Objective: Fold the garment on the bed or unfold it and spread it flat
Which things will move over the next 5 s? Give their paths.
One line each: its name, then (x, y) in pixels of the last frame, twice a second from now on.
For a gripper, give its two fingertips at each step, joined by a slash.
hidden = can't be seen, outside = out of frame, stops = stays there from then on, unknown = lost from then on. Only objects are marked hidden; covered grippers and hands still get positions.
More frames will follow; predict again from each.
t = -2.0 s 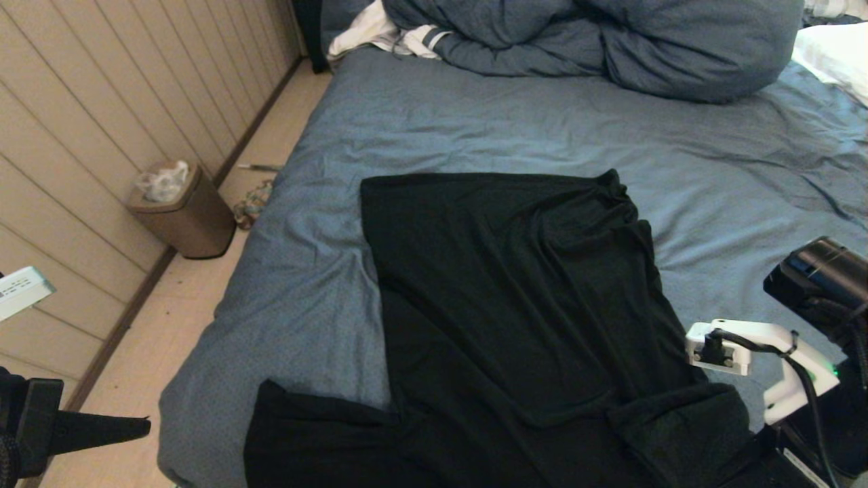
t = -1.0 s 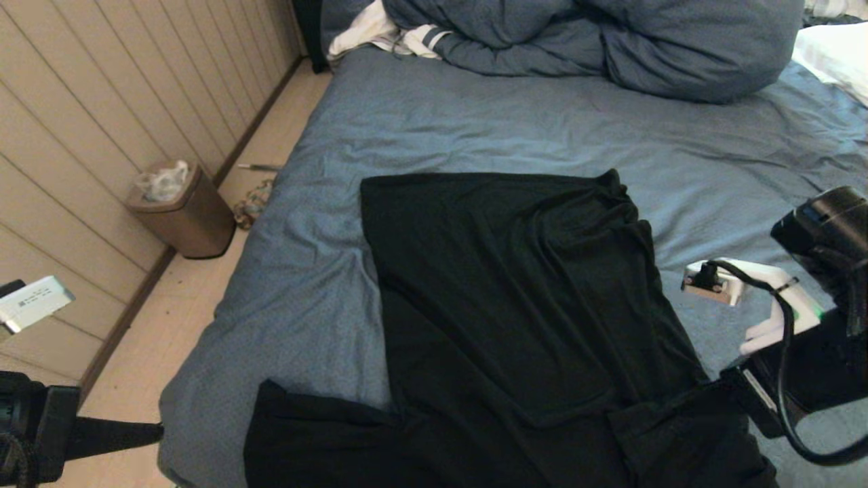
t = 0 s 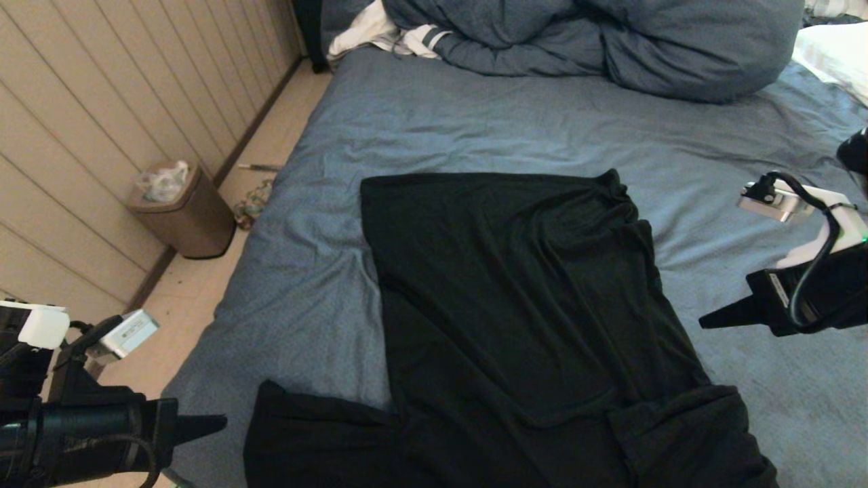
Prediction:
black T-shirt: (515, 355) (515, 355) (515, 355) (516, 355) (517, 355) (523, 355) (529, 354) (534, 353) (537, 352) stops
robot's left gripper: (222, 419)/(223, 419) (231, 405)/(264, 401) (258, 405)/(300, 402) (284, 409)/(285, 409) (277, 431)/(278, 431) (326, 443)/(327, 444) (418, 441)/(420, 441) (476, 428)/(477, 429) (510, 439)/(512, 439) (512, 431)/(514, 431) (493, 412)/(543, 427)
robot's right gripper: (699, 322)/(701, 322) (692, 320)/(693, 320) (700, 321)/(702, 321) (705, 321)/(706, 321) (711, 325)/(712, 325) (696, 316)/(698, 316) (677, 314)/(678, 314) (675, 314)/(677, 314) (681, 315)/(682, 315) stops

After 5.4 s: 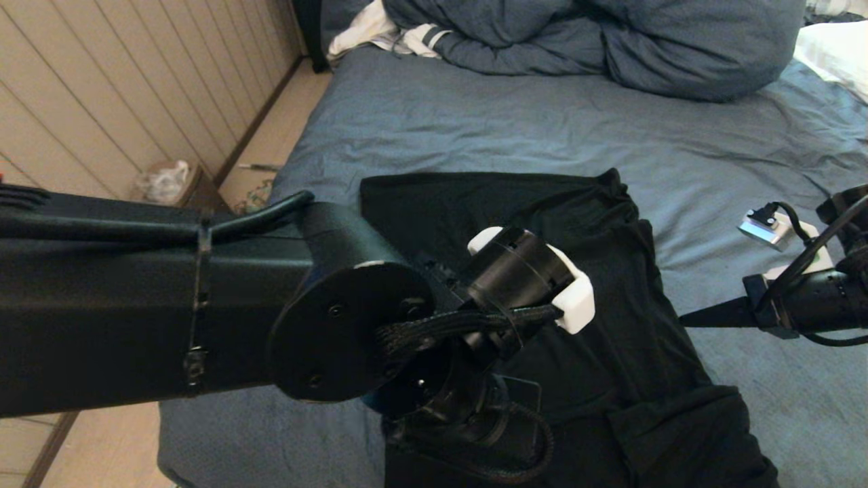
robot's left gripper: (457, 406)/(534, 430) (394, 439)/(477, 472) (410, 468)/outside outside (460, 449)/(462, 449) (460, 417)/(462, 417) (382, 349)/(383, 349) (345, 282)/(371, 281) (350, 292)/(395, 288) (355, 293)/(407, 287) (381, 298)/(407, 292)
robot's right gripper: (679, 322)/(680, 322) (677, 322)/(679, 322) (675, 319)/(676, 320) (675, 321)/(676, 321) (676, 321)/(677, 321) (675, 323)/(676, 323) (674, 304)/(675, 305) (658, 285)/(673, 292) (644, 291)/(670, 303) (637, 299)/(667, 314) (635, 301)/(666, 317)

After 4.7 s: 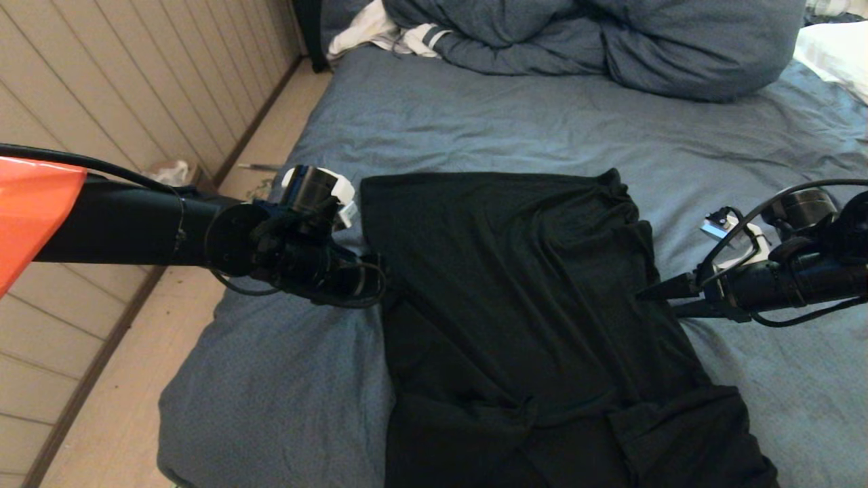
black T-shirt: (542, 351) (542, 351) (543, 351) (545, 351) (544, 349) (539, 345) (532, 342) (529, 339) stops
robot's left gripper: (362, 295)/(406, 288) (397, 297)/(398, 297) (397, 298)/(398, 298) (400, 283)/(400, 283) (392, 259)/(392, 258) (374, 232)/(375, 232) (374, 211)/(374, 210) (365, 203)/(366, 203) (349, 206)/(364, 201) (329, 205)/(365, 191) (289, 249)/(340, 233)
robot's right gripper: (635, 301)/(666, 316) (635, 303)/(666, 318) (640, 307)/(660, 316) (644, 312)/(645, 313) (642, 288)/(642, 289) (631, 258)/(632, 258) (611, 238)/(612, 239) (598, 229)/(599, 229) (591, 228)/(598, 230) (592, 223)/(614, 228) (644, 234)/(663, 241)

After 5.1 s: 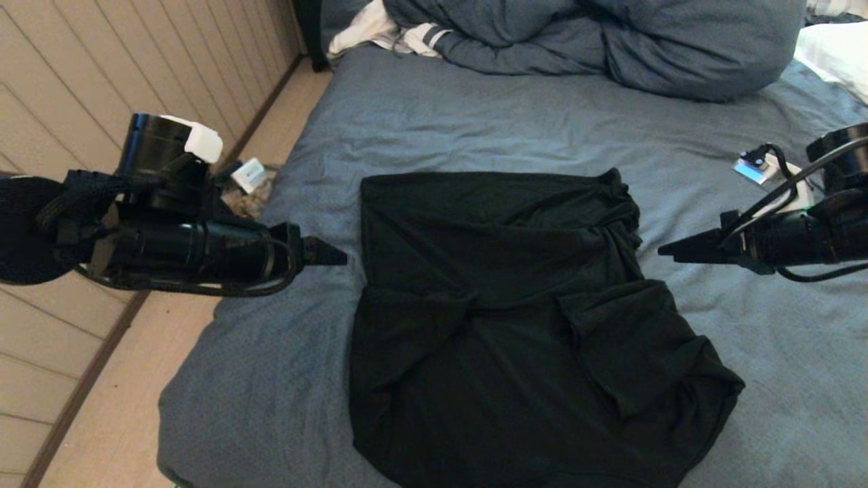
robot's left gripper: (292, 272)/(347, 258) (340, 282)/(402, 279) (364, 285)/(427, 285) (353, 279)/(389, 279) (399, 332)/(400, 332) (419, 382)/(420, 382) (396, 355)/(397, 355) (374, 313)/(375, 313) (378, 319)/(379, 319) (384, 315)/(385, 315) (402, 322)/(438, 338)
robot's right gripper: (659, 253)/(672, 258) (694, 307)/(695, 308) (691, 324)/(692, 324) (690, 334)/(691, 335) (689, 338)/(690, 338) (690, 339)/(691, 339) (691, 339)/(692, 339) (688, 342)/(689, 342) (684, 345)/(685, 346) stops

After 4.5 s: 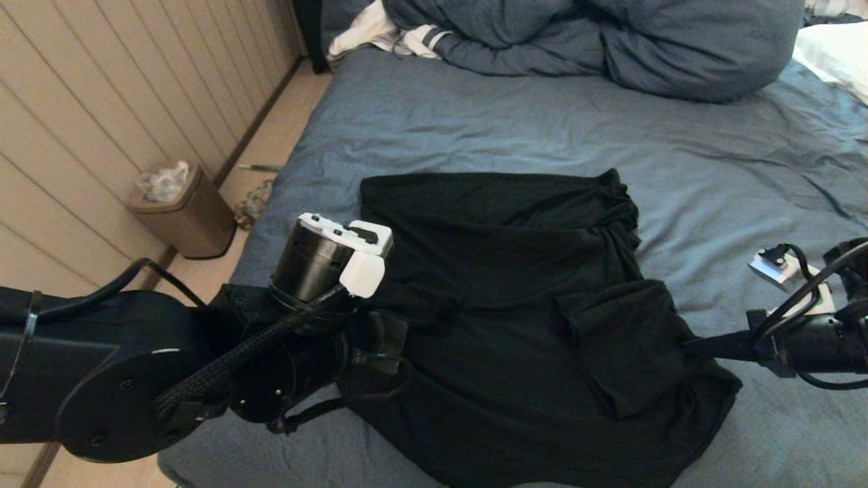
robot's left gripper: (386, 314)/(387, 315) (403, 324)/(440, 341) (390, 306)/(446, 332) (374, 280)/(436, 308) (357, 272)/(421, 298) (368, 271)/(400, 283) (369, 282)/(370, 282) (339, 274)/(340, 274) (362, 271)/(363, 272) (310, 246)/(311, 247) (289, 278)/(290, 278)

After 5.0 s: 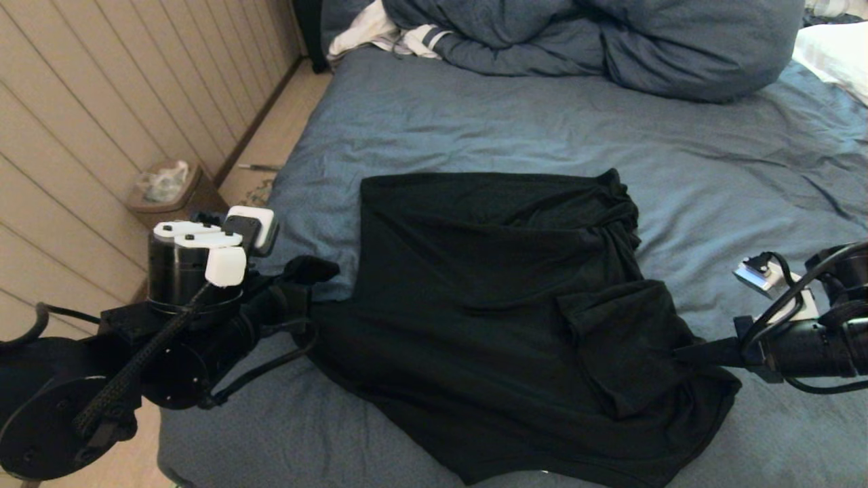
robot's left gripper: (289, 278)/(290, 278) (283, 285)/(284, 285) (271, 286)/(273, 286) (232, 280)/(272, 280) (174, 289)/(241, 284) (146, 246)/(213, 230) (234, 235)/(292, 221) (296, 251)/(337, 245) (321, 279)/(322, 278) (258, 296)/(258, 295) (222, 348)/(223, 348)
robot's right gripper: (671, 356)/(672, 357) (669, 359)/(670, 360) (668, 360)/(669, 361) (667, 360)/(668, 361) (666, 356)/(667, 356) (705, 295)/(707, 297) (769, 301)/(772, 303) (755, 286)/(758, 287) (748, 287)/(750, 288) (726, 285)/(729, 286) (713, 287)/(715, 287)

